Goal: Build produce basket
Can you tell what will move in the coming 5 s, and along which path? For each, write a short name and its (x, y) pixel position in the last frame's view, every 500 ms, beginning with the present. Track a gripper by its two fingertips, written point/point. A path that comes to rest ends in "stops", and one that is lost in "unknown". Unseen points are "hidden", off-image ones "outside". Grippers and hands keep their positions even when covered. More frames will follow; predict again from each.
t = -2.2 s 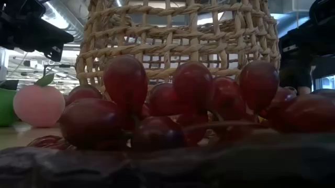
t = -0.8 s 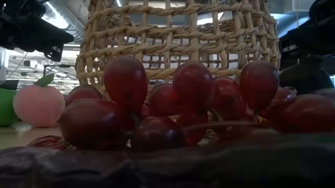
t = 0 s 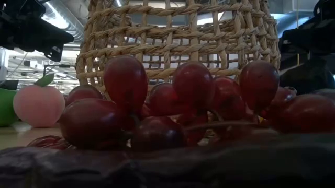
left gripper: (73, 37)/(71, 41) (75, 37)/(73, 41) outside outside outside (54, 32)/(58, 32) (50, 34)/(54, 33) (48, 39)/(51, 38) (15, 36)/(19, 36) (7, 62)/(12, 60) (0, 89)/(4, 84)
right gripper: (275, 42)/(277, 46) (272, 42)/(274, 46) (273, 43)/(275, 47) (269, 38)/(272, 42) (262, 30)/(265, 32) (256, 23)/(260, 25) stops

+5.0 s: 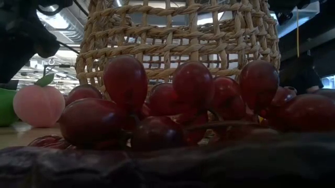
green bell pepper: (3, 107) (3, 107) (3, 107) (3, 107) (2, 107) (1, 107) (4, 85) (23, 47) hidden hidden hidden
pink peach: (39, 105) (39, 105) (39, 105) (39, 105) (37, 105) (35, 105) (38, 105) (1, 103) (8, 105) (18, 105) (20, 105)
left gripper: (0, 89)/(4, 84) (0, 102)/(12, 97) (0, 109)/(8, 103) (0, 110)/(5, 105) (0, 110)/(3, 105) (0, 109)/(0, 105) (0, 85)/(4, 81) (24, 46)/(28, 41) outside outside outside

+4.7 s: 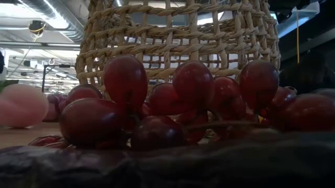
left gripper: outside outside (169, 52)/(177, 48) (175, 63)/(181, 60) (180, 69)/(184, 68) (175, 47)/(179, 46) outside outside outside outside outside
right gripper: (256, 23)/(260, 25) (256, 23)/(260, 25) (256, 23)/(260, 25) (256, 23)/(260, 25) (256, 23)/(260, 25) (256, 23)/(260, 25) (256, 23)/(260, 25) outside outside (327, 39)/(334, 38) (325, 73)/(334, 72)

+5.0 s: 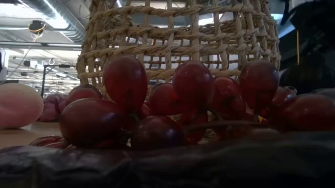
red bell pepper: hidden hidden hidden hidden (329, 99) (302, 61) hidden (210, 3) (190, 10) (165, 19) (151, 51)
right gripper: (325, 73)/(334, 72) (322, 97)/(334, 95) (322, 110)/(334, 109) (325, 112)/(334, 110) (323, 101)/(334, 101) (299, 59)/(317, 68) outside (205, 0)/(222, 5) (186, 7)/(202, 12) (162, 15)/(177, 21) (149, 48)/(167, 55)

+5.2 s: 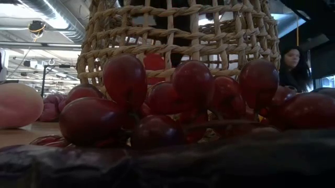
red bell pepper: (148, 71) (148, 90) (149, 101) stops
right gripper: (147, 68)/(167, 76) (147, 85)/(170, 90) (147, 76)/(177, 79) (153, 29)/(177, 35) (160, 0)/(177, 6) outside outside outside outside (311, 91)/(316, 89) (303, 107)/(312, 107)

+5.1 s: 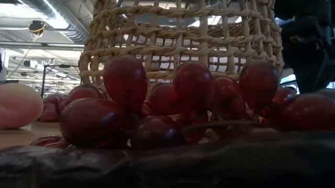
yellow starfruit: hidden hidden (306, 62) hidden hidden hidden (161, 35) (152, 69) (152, 79) hidden hidden
woven wicker basket: (182, 58) (177, 58) (177, 58) (177, 58) (177, 58) (177, 58) (174, 58) (168, 60) (166, 62) (163, 62) (162, 62)
right gripper: (301, 111)/(311, 111) (302, 112)/(310, 112) (302, 76)/(309, 77) outside outside outside (163, 30)/(176, 27) (152, 62)/(164, 60) (152, 66)/(166, 65) (152, 50)/(173, 50) (150, 18)/(170, 17)

